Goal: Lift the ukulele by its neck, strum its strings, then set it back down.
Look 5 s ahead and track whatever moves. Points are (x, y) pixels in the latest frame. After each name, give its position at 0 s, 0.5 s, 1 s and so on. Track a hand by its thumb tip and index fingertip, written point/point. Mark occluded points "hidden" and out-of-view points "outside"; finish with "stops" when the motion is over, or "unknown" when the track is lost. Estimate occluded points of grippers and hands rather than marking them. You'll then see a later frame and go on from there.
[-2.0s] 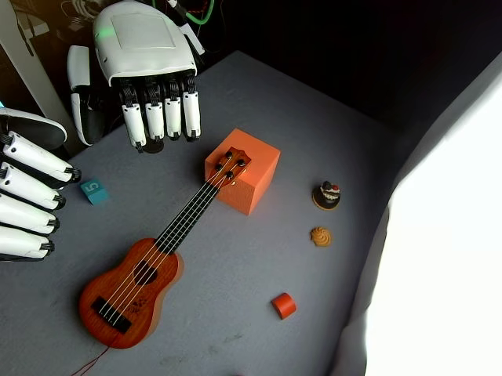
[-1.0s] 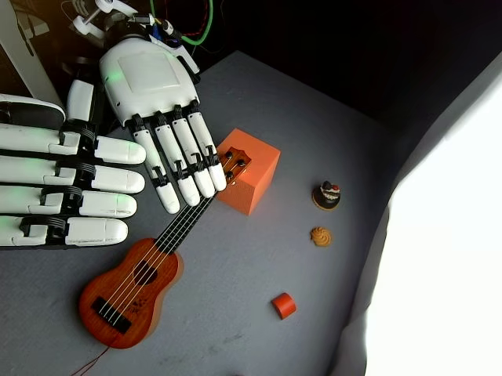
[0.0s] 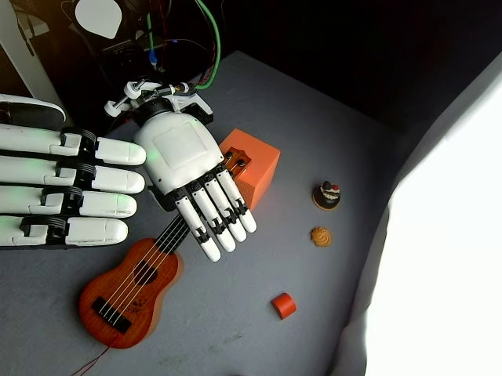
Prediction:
small wooden ukulele: (155, 259) (155, 259) (156, 260) (155, 258) (154, 256) (149, 250) (136, 241) (124, 232) (116, 225) (110, 219) (110, 219)
left white robot hand: (61, 117)/(143, 154) (61, 118)/(142, 151) (61, 118)/(142, 152) (61, 118)/(143, 152) (62, 118)/(143, 152) (62, 119)/(143, 152) (61, 118)/(142, 149) (58, 139)/(140, 171) (54, 174)/(137, 210) (48, 202)/(133, 239) (37, 199)/(121, 232)
right white robot hand: (169, 208)/(215, 258) (173, 221)/(212, 271) (178, 220)/(222, 273) (178, 220)/(218, 265) (177, 219)/(208, 251) (178, 215)/(200, 242) (177, 203)/(189, 229) (173, 193)/(182, 219) (169, 186)/(178, 214) (166, 180)/(176, 210) (167, 180)/(176, 210)

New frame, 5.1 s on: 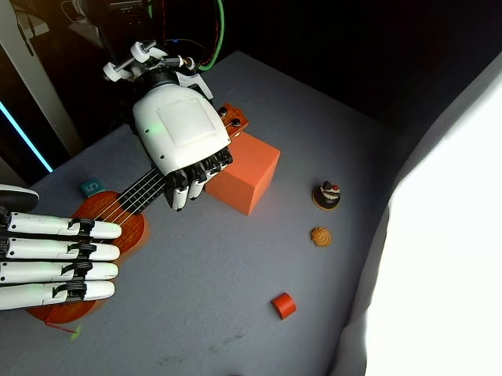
small wooden ukulele: (111, 219) (109, 219) (107, 217) (105, 218) (79, 235) (75, 253) (98, 266) (102, 265) (109, 269) (116, 277) (118, 280)
left white robot hand: (35, 198)/(118, 231) (29, 171)/(113, 212) (21, 152)/(107, 197) (13, 135)/(105, 181) (20, 158)/(110, 208) (8, 161)/(115, 249) (19, 163)/(122, 248) (24, 152)/(127, 227) (25, 150)/(128, 223) (26, 149)/(129, 220) (26, 146)/(129, 216)
right white robot hand: (167, 180)/(177, 210) (165, 181)/(174, 211) (166, 181)/(175, 210) (163, 180)/(173, 210) (140, 194)/(147, 225) (132, 210)/(139, 240) (149, 219)/(157, 248) (143, 223)/(152, 251) (141, 226)/(158, 255) (137, 229)/(168, 260) (126, 236)/(171, 279)

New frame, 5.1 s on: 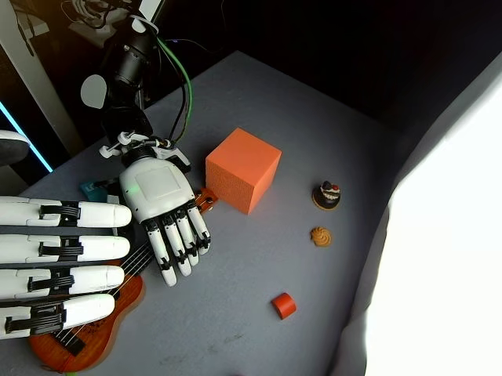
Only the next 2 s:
left white robot hand: (26, 146)/(129, 215) (28, 152)/(129, 217) (32, 152)/(129, 214) (33, 144)/(95, 209) (34, 139)/(69, 207)
right white robot hand: (124, 237)/(172, 284) (106, 239)/(168, 289) (100, 221)/(167, 275) (92, 192)/(158, 229) (86, 173)/(151, 197)

